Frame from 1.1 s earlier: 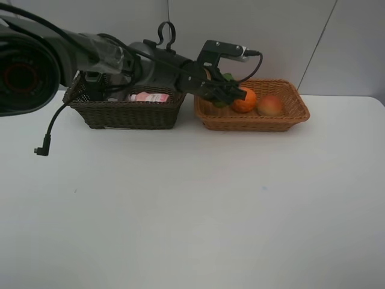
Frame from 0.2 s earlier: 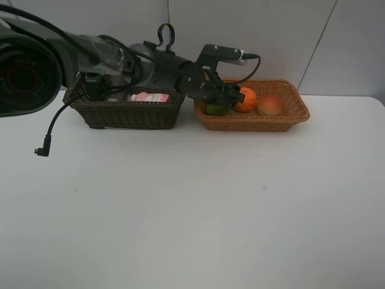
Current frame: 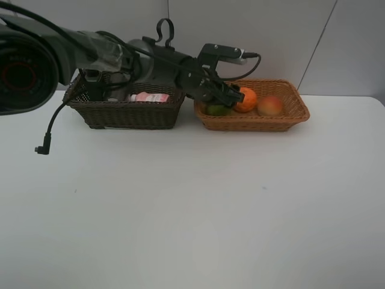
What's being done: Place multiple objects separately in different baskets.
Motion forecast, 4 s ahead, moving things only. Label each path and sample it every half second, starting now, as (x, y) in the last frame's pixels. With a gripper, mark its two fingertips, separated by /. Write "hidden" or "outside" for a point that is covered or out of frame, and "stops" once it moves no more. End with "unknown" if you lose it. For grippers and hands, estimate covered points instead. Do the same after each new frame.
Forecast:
black robot gripper: (233, 106)/(206, 101) (222, 89)/(187, 81) (136, 95)/(96, 91) (53, 102)/(22, 98) outside outside outside outside outside

